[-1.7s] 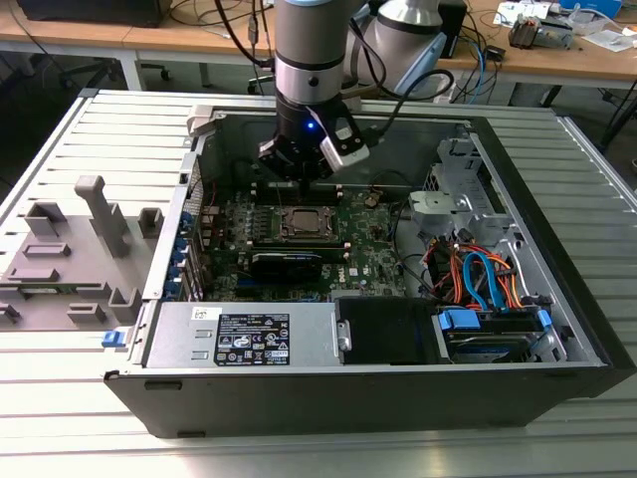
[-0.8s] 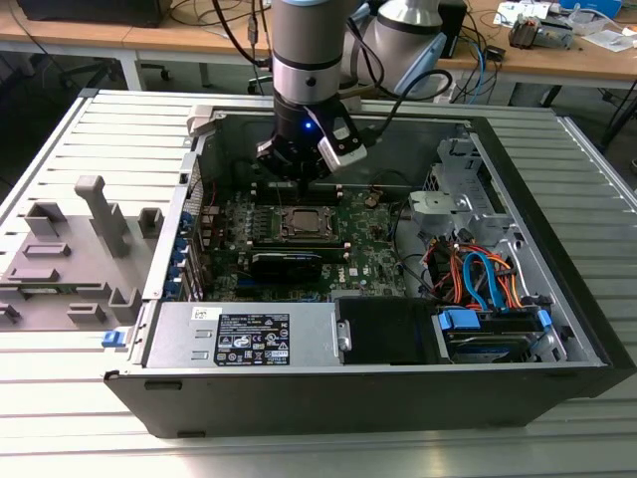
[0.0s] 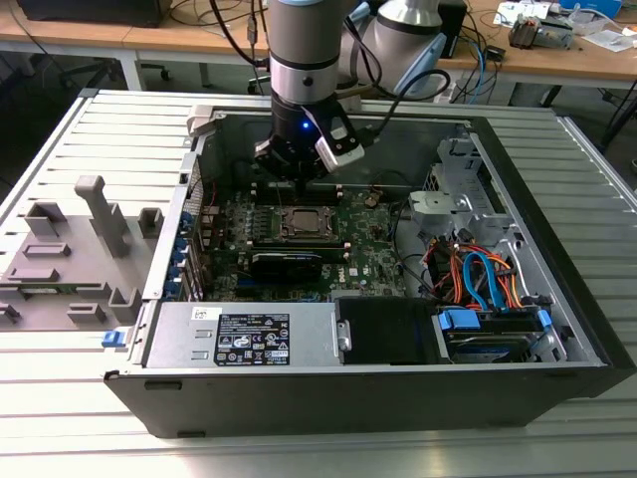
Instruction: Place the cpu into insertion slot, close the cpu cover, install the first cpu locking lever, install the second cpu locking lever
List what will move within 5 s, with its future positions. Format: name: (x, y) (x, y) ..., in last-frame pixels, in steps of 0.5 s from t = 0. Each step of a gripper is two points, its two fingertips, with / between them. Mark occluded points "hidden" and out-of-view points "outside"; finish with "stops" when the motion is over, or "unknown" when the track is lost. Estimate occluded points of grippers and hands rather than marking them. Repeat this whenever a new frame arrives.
gripper: (300, 196)/(300, 196) (299, 196)/(299, 196) (299, 196)/(298, 196) (298, 196)/(297, 196) (295, 197)/(295, 197) (295, 204)/(295, 204) (293, 204)/(292, 204) stops

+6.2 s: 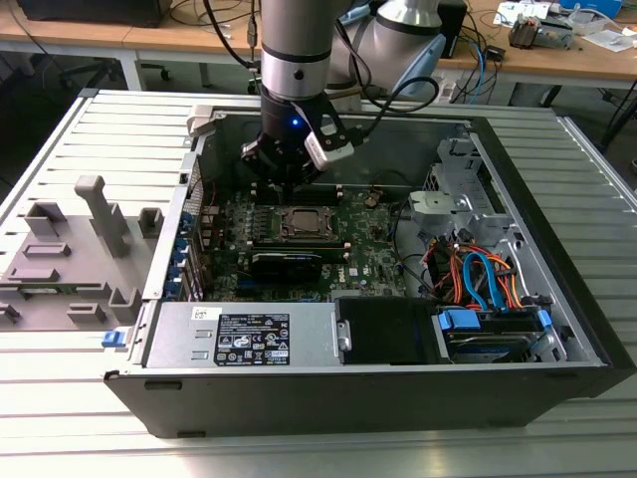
gripper: (287, 203)/(286, 203) (287, 203)/(286, 203) (284, 203)/(284, 203) (283, 203)/(283, 203) (280, 203)/(280, 203) (278, 203)/(277, 203) (274, 203)/(274, 203) (273, 200)/(273, 200) (269, 195)/(269, 195) (267, 191)/(266, 191) (266, 188)/(265, 188)

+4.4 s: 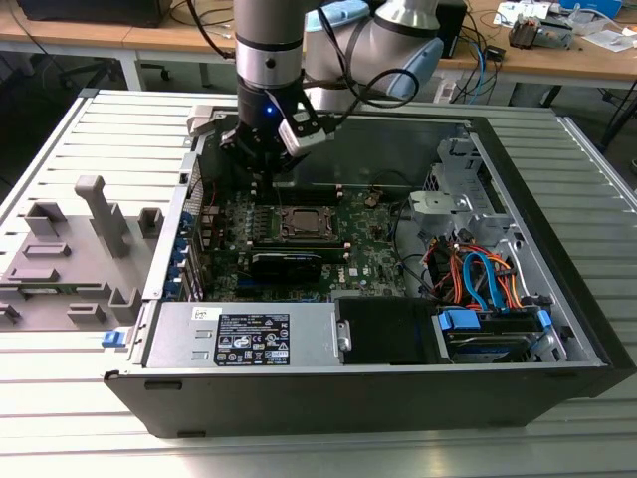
metal cpu locking lever: (280, 197) (280, 197) (280, 197) (280, 197) (280, 197) (282, 196) (282, 196) (282, 196) (284, 196) (290, 197) (297, 197)
gripper: (268, 192)/(267, 192) (266, 189)/(265, 189) (266, 184)/(265, 184) (268, 182)/(268, 182) (273, 182)/(273, 182) (275, 182)/(275, 182) stops

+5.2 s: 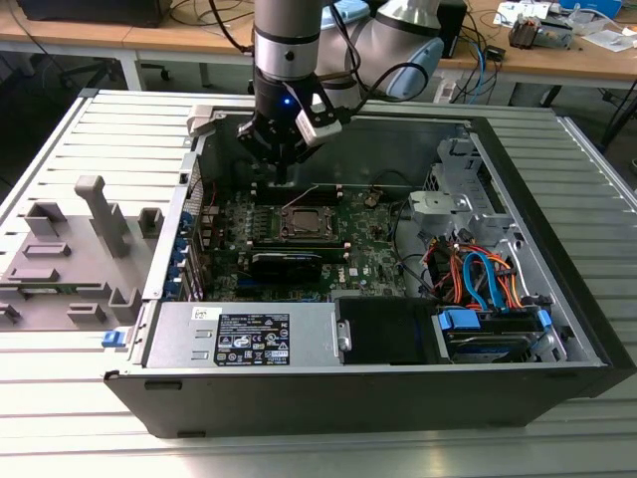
gripper: (281, 183)/(280, 183) (283, 183)/(283, 183) (284, 187)/(284, 187) (284, 190)/(284, 190) (285, 193)/(285, 193) (285, 194)/(285, 194) (288, 198)/(287, 198) (291, 200)/(291, 200) (298, 202)/(297, 202) (303, 202)/(302, 202) (308, 203)/(308, 203)

